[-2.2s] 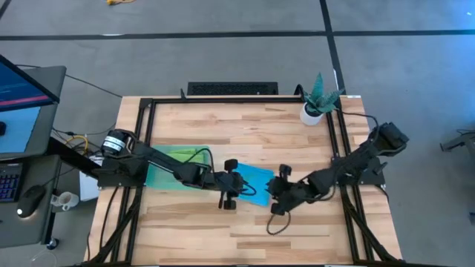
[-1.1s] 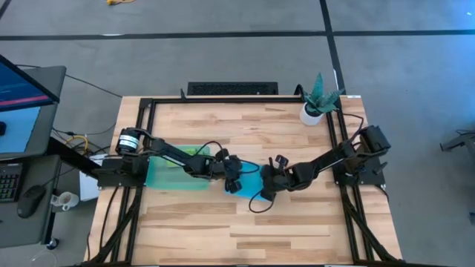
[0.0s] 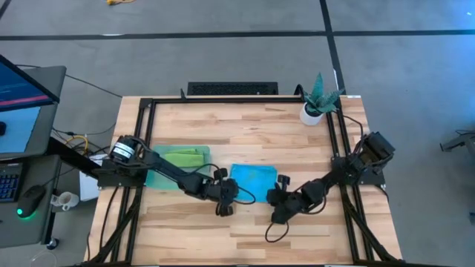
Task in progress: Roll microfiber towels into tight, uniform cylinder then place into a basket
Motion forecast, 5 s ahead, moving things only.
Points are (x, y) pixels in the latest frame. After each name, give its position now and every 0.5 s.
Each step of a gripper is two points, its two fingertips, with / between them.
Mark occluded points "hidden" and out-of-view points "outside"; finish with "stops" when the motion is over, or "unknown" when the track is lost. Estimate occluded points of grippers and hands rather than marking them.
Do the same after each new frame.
blue microfiber towel: (253, 183) (251, 186) (251, 186) (251, 186) (251, 186) (251, 186) (251, 186) (251, 186) (250, 187) (250, 195) (251, 206)
robot's left gripper: (237, 191)/(238, 195) (234, 197)/(235, 202) (231, 197)/(231, 202) (228, 196)/(228, 202) (230, 205)/(230, 210) (233, 209)/(232, 214) (234, 201)/(234, 211) (234, 197)/(234, 206) (233, 197)/(233, 203) (233, 204)/(233, 204) (232, 224)/(232, 224)
robot's right gripper: (267, 198)/(267, 197) (269, 199)/(269, 198) (274, 202)/(274, 201) (280, 204)/(281, 203) (280, 213)/(279, 211) (275, 215)/(275, 209) (269, 209)/(268, 200) (269, 205)/(270, 195) (269, 200)/(269, 198) (271, 203)/(271, 203) (273, 226)/(273, 225)

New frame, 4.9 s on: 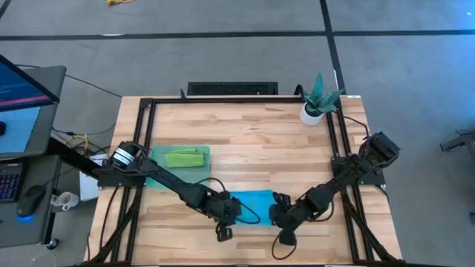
blue microfiber towel: (252, 208) (248, 201) (245, 198) (243, 194) (241, 187) (239, 183) (238, 182) (237, 181) (239, 178) (241, 176) (242, 176)
robot's left gripper: (232, 223)/(232, 223) (227, 219)/(227, 219) (226, 219)/(226, 219) (227, 219)/(227, 219) (228, 216)/(228, 216) (225, 214)/(226, 217) (225, 214)/(225, 218) (242, 215)/(242, 219) (236, 199)/(237, 202) (228, 191)/(229, 194) (228, 190)/(229, 193)
robot's right gripper: (274, 227)/(274, 226) (269, 218)/(269, 218) (264, 208)/(264, 208) (260, 199)/(261, 199) (257, 186)/(257, 186) (258, 180)/(258, 180) (258, 178)/(258, 178) (259, 178)/(259, 178) (259, 179)/(259, 178) (261, 184)/(261, 183) (263, 185)/(263, 184)

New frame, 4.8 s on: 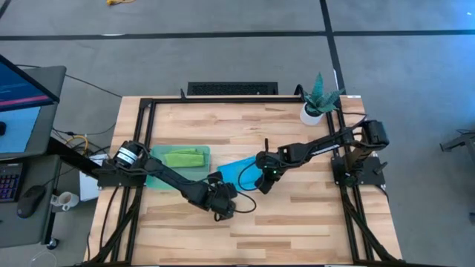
robot's right gripper: (262, 184)/(263, 183) (263, 186)/(265, 184) (266, 186)/(269, 182) (267, 185)/(269, 179) (262, 198)/(262, 192) (256, 189)/(257, 184) (256, 187)/(257, 182) (259, 199)/(259, 194) (255, 188)/(256, 183) (256, 184)/(258, 180) (259, 194)/(261, 191)

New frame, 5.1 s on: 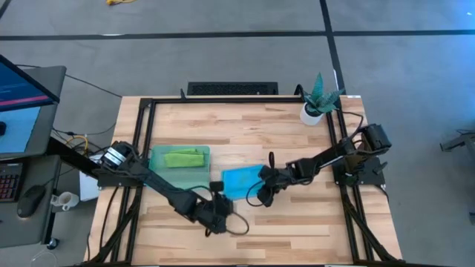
blue microfiber towel: (246, 182) (246, 183) (248, 190) (250, 199) (251, 202) (251, 202) (252, 201) stops
robot's left gripper: (233, 201)/(233, 204) (237, 197)/(237, 200) (231, 202)/(231, 203) (229, 213)/(229, 214) (231, 209)/(231, 211) (241, 218)/(241, 219) (238, 207)/(238, 208) stops
robot's right gripper: (260, 196)/(261, 193) (260, 197)/(262, 194) (263, 206)/(264, 203) (265, 219)/(266, 216) (264, 218)/(266, 215) (264, 218)/(266, 215) (265, 218)/(266, 215) (264, 217)/(265, 213) (266, 213)/(267, 207) (275, 208)/(275, 201) (278, 213)/(277, 206)

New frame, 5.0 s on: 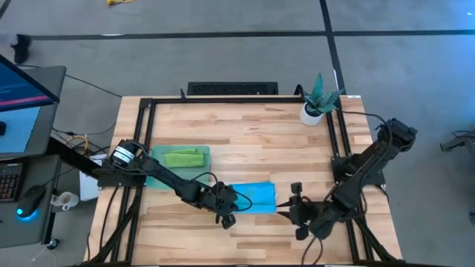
blue microfiber towel: (252, 198) (252, 198) (252, 198) (252, 197) (251, 198) (251, 197) (251, 197) (250, 197) (250, 195) (251, 194) (247, 219)
robot's left gripper: (236, 207)/(237, 208) (236, 207)/(237, 208) (236, 207)/(237, 208) (236, 207)/(237, 208) (237, 207)/(237, 208) (236, 210)/(236, 211) (237, 204)/(236, 210) (234, 203)/(233, 212) (230, 194)/(230, 203) (229, 200)/(229, 200) (223, 228)/(223, 228)
robot's right gripper: (278, 213)/(277, 206) (275, 226)/(272, 217) (272, 219)/(269, 208) (271, 213)/(270, 203) (271, 207)/(271, 206) (271, 209)/(271, 208) (271, 209)/(271, 208) (270, 210)/(270, 209) (270, 211)/(270, 210) (271, 213)/(270, 212) (271, 235)/(270, 234)

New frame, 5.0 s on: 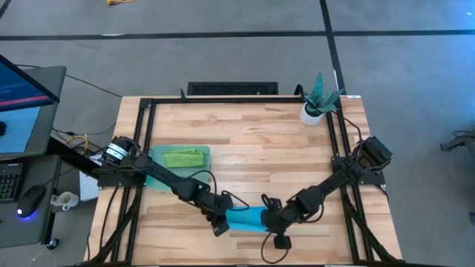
blue microfiber towel: (247, 219) (244, 213) (241, 208) stops
robot's left gripper: (223, 228)/(223, 228) (221, 224)/(222, 225) (221, 224)/(221, 224) (219, 220)/(221, 224) (218, 218)/(219, 222) (213, 215)/(215, 218) (212, 208)/(213, 212) (219, 219)/(219, 223) (229, 211)/(229, 215) (221, 211)/(222, 214) (219, 211)/(220, 214)
robot's right gripper: (271, 235)/(270, 234) (265, 217)/(265, 216) (262, 210)/(262, 209) (262, 210)/(262, 209) (262, 210)/(262, 209) (261, 210)/(262, 209) (262, 210)/(262, 210) (262, 211)/(262, 210) (262, 211)/(262, 210) (262, 214)/(262, 212) (261, 216)/(263, 212)

